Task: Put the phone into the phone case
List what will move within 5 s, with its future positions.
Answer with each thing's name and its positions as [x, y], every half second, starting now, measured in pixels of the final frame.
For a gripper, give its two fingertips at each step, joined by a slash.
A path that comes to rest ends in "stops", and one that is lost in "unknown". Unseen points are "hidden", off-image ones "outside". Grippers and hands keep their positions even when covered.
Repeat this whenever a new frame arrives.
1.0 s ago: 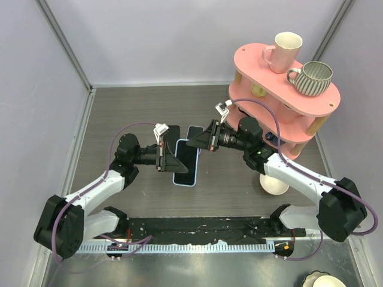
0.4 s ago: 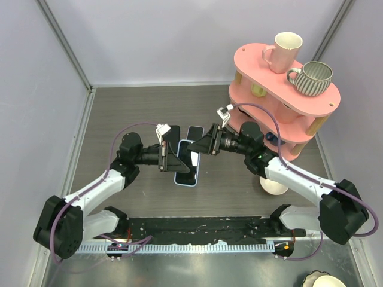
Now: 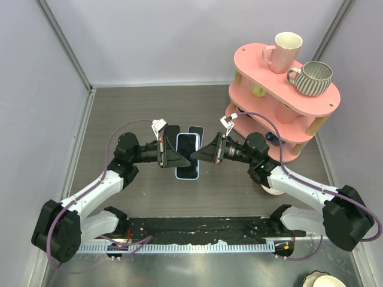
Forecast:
phone in light blue case: [187, 156] [187, 154] [187, 154] [185, 152] [184, 151] [185, 150] [184, 149] [159, 130] [151, 138] [149, 143] [148, 145]
robot's left gripper: [190, 162]/[190, 162] [190, 160]/[190, 159] [189, 159]/[189, 159] [187, 157]/[188, 157] [187, 157]/[188, 157] [189, 156]/[189, 155] [187, 154]/[187, 153] [160, 135]/[161, 133] [152, 144]/[153, 143] [147, 151]/[152, 147] [131, 149]/[146, 140]
robot's right gripper: [191, 156]/[191, 156] [191, 163]/[192, 162] [192, 172]/[192, 172] [194, 169]/[195, 169] [195, 168]/[195, 168] [193, 163]/[197, 165] [192, 161]/[195, 164] [195, 156]/[202, 159] [202, 159]/[210, 159] [208, 164]/[218, 162] [209, 163]/[220, 161]

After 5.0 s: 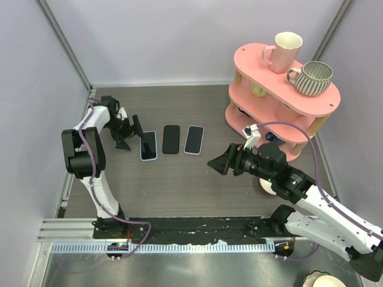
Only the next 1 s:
robot's left gripper: [131, 149]/[146, 140] [143, 135]/[162, 133] [147, 142]/[160, 151]
robot's right gripper: [209, 163]/[221, 161] [221, 151]/[239, 148] [223, 145]/[241, 143]

